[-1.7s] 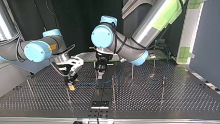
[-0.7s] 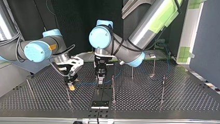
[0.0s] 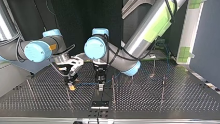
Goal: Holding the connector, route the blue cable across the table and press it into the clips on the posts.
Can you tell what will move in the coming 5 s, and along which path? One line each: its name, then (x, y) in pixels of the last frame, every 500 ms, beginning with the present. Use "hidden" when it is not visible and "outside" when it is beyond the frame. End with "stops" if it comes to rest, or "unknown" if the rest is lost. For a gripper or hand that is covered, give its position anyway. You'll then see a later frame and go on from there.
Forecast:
blue cable with connector: (120, 73) (121, 72) (122, 72) (126, 71) (126, 69) (126, 66) (127, 65) (127, 65) (126, 65) (125, 66) (123, 67)
robot's left gripper: (101, 87) (102, 86) (104, 83) (106, 76) (104, 70) (103, 64) (104, 56) (105, 56) (103, 61) (104, 66) (106, 70)
robot's right gripper: (75, 85) (75, 85) (77, 84) (80, 75) (81, 66) (81, 60) (80, 60) (82, 58) (80, 60) (78, 60) (74, 63)

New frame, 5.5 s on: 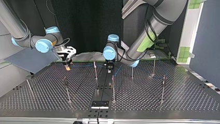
robot's left gripper: (109, 72) (109, 69) (104, 65) (97, 57) (87, 53) (83, 49) (81, 57) (82, 67) (83, 66) stops
robot's right gripper: (70, 66) (71, 66) (70, 66) (68, 65) (66, 66) stops

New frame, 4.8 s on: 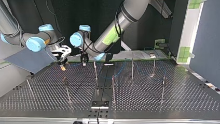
blue cable with connector: (122, 68) (122, 68) (122, 69) (120, 70) (119, 70) (118, 71) stops
robot's left gripper: (84, 65) (84, 68) (82, 72) (76, 75) (75, 76) (75, 81) (80, 87) (80, 87) (80, 85) (78, 79) (73, 78)
robot's right gripper: (66, 66) (63, 70) (57, 73) (52, 75) (50, 77) (48, 80) (47, 83) stops

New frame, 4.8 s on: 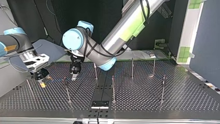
robot's left gripper: (74, 77) (80, 82) (85, 82) (93, 76) (94, 69) (97, 64) (100, 58) (104, 51) (106, 43) (112, 37) (113, 34)
robot's right gripper: (47, 82) (48, 82) (50, 82) stops

